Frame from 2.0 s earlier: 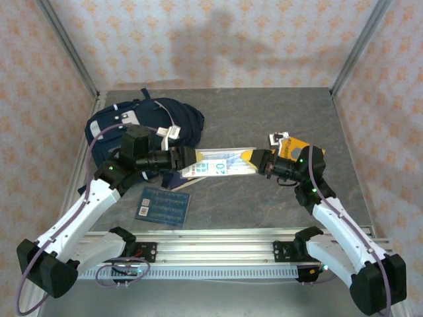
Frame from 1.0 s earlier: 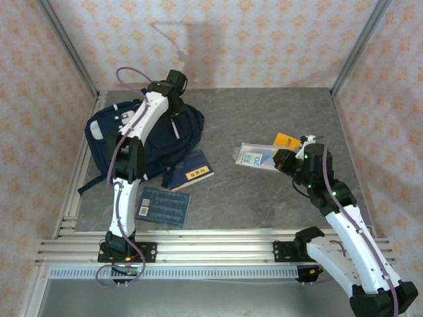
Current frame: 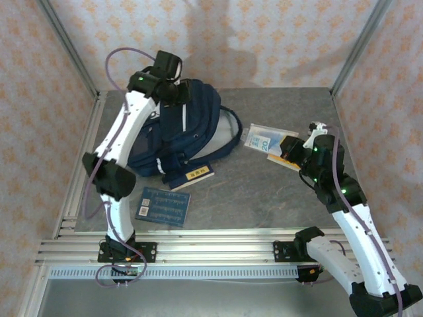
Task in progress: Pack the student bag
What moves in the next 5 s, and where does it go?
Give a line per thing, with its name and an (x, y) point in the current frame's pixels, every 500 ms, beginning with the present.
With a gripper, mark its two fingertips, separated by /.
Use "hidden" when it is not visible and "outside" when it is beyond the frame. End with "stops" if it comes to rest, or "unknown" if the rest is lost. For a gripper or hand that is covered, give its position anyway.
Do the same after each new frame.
navy backpack: (182, 131) (199, 133) (195, 130) (191, 125) (186, 117) (189, 122) stops
clear plastic stationery pouch: (270, 141) (248, 129) hidden hidden hidden hidden hidden hidden hidden hidden hidden
teal book with QR codes: (163, 207) (163, 207) (163, 207) (163, 207) (163, 207) (163, 207) (163, 207) (171, 206) (211, 201) stops
navy book with yellow label: (188, 170) (189, 172) (189, 172) (190, 172) (190, 172) (190, 172) (190, 172) (192, 171) (213, 160) stops
robot's left gripper: (185, 98)/(185, 98) (200, 95)/(200, 95) (203, 93)/(203, 93) (197, 87)/(197, 87) (184, 82)/(184, 82) (187, 105)/(194, 101) (163, 166)/(170, 163) (163, 201)/(166, 198) (214, 190)/(218, 189) (218, 200)/(218, 200) (210, 211)/(210, 211)
robot's right gripper: (284, 138)/(285, 139) (257, 126)/(258, 126) (230, 126)/(231, 127) (198, 118)/(203, 125) (225, 109)/(233, 116) (236, 142)/(244, 147) (230, 171)/(238, 173) (224, 186)/(232, 187) (231, 182)/(241, 184) (226, 183)/(238, 184) (212, 185)/(222, 186)

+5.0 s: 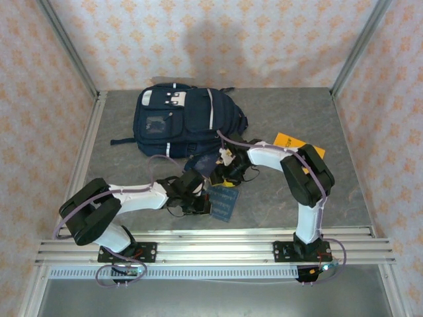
teal book with QR codes: (211, 201) (210, 201) (208, 202) (208, 196) (209, 168) (212, 124) (215, 120) (206, 105) (199, 89) (197, 85) (202, 90)
robot's left gripper: (209, 211)/(209, 211) (209, 213)/(209, 213) (208, 213)/(208, 213) (199, 209)/(200, 209) (164, 179)/(178, 172) (192, 146)/(204, 138) (212, 122)/(215, 118) (204, 106)/(205, 105) (200, 87)/(201, 85) (198, 85)/(198, 83) (200, 90)/(200, 88)
robot's right gripper: (212, 185)/(222, 186) (215, 186)/(218, 186) (209, 190)/(214, 190) (214, 192)/(214, 192) (211, 165)/(212, 165) (223, 121)/(223, 122) (226, 118)/(226, 118) (244, 116)/(250, 129) (228, 101)/(228, 115) (229, 94)/(226, 107) (229, 95)/(226, 107)

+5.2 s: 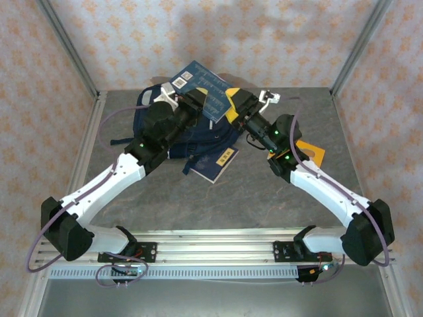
navy backpack: (189, 122) (189, 122) (189, 122) (189, 121) (192, 120) (196, 118) (199, 133) (201, 147) (202, 153) (198, 151) (194, 150)
teal book with QR codes: (204, 92) (212, 94) (255, 128) (277, 162) (279, 166) (275, 151) (256, 144) (236, 137) (229, 134) (233, 139) (227, 140)
robot's left gripper: (204, 93)/(205, 91) (210, 97)/(210, 95) (207, 103)/(226, 93) (203, 115)/(223, 114) (218, 114)/(218, 114) (201, 96)/(201, 96) (194, 123)/(197, 124) (206, 120)/(223, 124) (217, 130)/(231, 134) (219, 127)/(219, 127) (189, 112)/(189, 112)
robot's right gripper: (227, 92)/(225, 103) (221, 97)/(221, 98) (267, 131)/(269, 132) (286, 160)/(288, 161) (285, 169)/(287, 170) (279, 148)/(281, 149) (243, 129)/(244, 130) (237, 127)/(237, 129) (238, 127)/(238, 129) (242, 132)/(243, 133) (239, 141)/(240, 143)

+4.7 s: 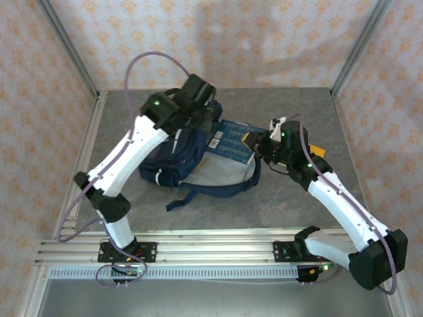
navy backpack: (196, 150) (192, 149) (191, 147) (190, 141) (182, 133) (169, 130) (160, 132) stops
teal book with QR codes: (235, 141) (221, 140) (203, 139) hidden hidden hidden hidden hidden hidden hidden hidden
navy book with yellow label: hidden hidden hidden hidden (215, 171) (215, 171) (215, 171) (218, 172) (228, 176) (232, 180) (231, 180)
robot's left gripper: (204, 117)/(204, 117) (189, 112)/(189, 112) (192, 105)/(192, 105) (192, 97)/(192, 97) (174, 90)/(174, 90) (157, 78)/(157, 78) (188, 115)/(202, 115) (203, 161)/(214, 163) (223, 183)/(233, 186) (215, 168)/(228, 168) (215, 171)/(226, 170)
robot's right gripper: (243, 139)/(244, 140) (233, 138)/(234, 139) (208, 136)/(209, 137) (177, 139)/(179, 140) (188, 120)/(201, 126) (219, 134)/(230, 138) (243, 161)/(251, 163) (252, 170)/(256, 171) (254, 173)/(258, 174) (253, 179)/(258, 182) (242, 179)/(247, 181)

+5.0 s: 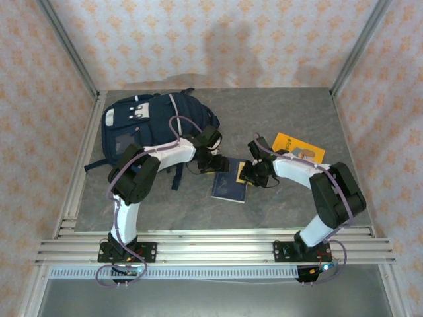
navy book with yellow label: (231, 180) (230, 179) (231, 178) (233, 178) (232, 171) (224, 150) (210, 122) (201, 103) (212, 113) (242, 145) (255, 161)
robot's left gripper: (215, 171)/(226, 170) (217, 172)/(226, 170) (217, 173)/(222, 171) (227, 174)/(232, 173) (230, 175)/(232, 174) (223, 133)/(224, 132) (198, 100)/(198, 99) (199, 101)/(199, 99) (198, 111)/(203, 101) (177, 106)/(195, 99) (172, 116)/(189, 112)
robot's right gripper: (243, 179)/(247, 181) (243, 179)/(246, 181) (244, 179)/(247, 181) (243, 179)/(246, 180) (242, 178)/(247, 180) (246, 138)/(257, 148) (243, 101)/(243, 117) (218, 96)/(217, 108) (228, 107)/(228, 109) (256, 142)/(257, 144) (265, 153)/(267, 154)

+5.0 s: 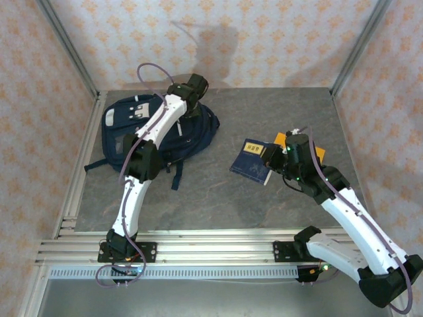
navy backpack: (158, 132) (158, 133) (164, 139) (184, 148) (196, 154) (199, 155) (200, 152) (199, 149) (191, 143) (178, 139) (167, 143)
navy book with yellow label: (255, 161) (256, 161) (256, 160) (246, 164) (232, 159) (215, 146) (211, 150) hidden hidden hidden hidden
robot's left gripper: (172, 116)/(189, 112) (183, 116)/(184, 116) (190, 123)/(190, 123) (189, 120)/(189, 120) (191, 120)/(191, 120) (192, 119)/(192, 119) (187, 118)/(187, 118) (195, 114)/(195, 114) (189, 110)/(189, 110) (173, 104)/(174, 104) (175, 119)/(186, 117)
robot's right gripper: (265, 153)/(267, 154) (265, 154)/(266, 154) (267, 151)/(269, 152) (252, 150)/(253, 151) (246, 150)/(247, 151) (220, 138)/(221, 139) (221, 141)/(223, 142) (191, 143)/(194, 144) (193, 127)/(207, 134) (261, 122)/(273, 129) (292, 145)/(292, 145)

